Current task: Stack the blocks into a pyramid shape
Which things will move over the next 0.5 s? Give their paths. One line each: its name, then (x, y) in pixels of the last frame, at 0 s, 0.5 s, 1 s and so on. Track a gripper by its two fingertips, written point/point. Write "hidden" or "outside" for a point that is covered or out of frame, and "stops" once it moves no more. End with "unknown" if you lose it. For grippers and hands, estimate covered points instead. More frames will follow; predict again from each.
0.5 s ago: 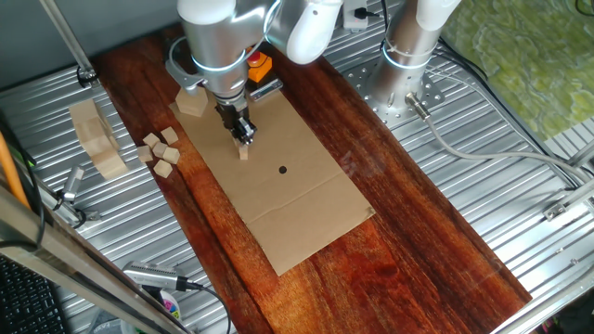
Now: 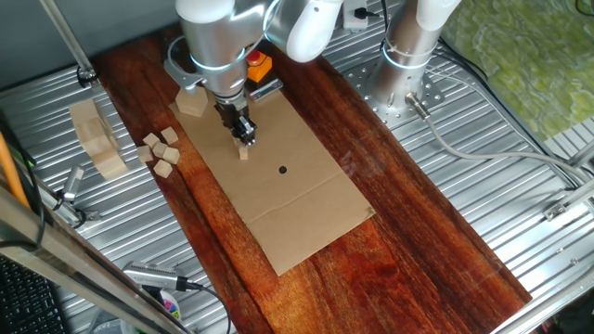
gripper: (246, 145)/(237, 136) (230, 145)/(220, 135)

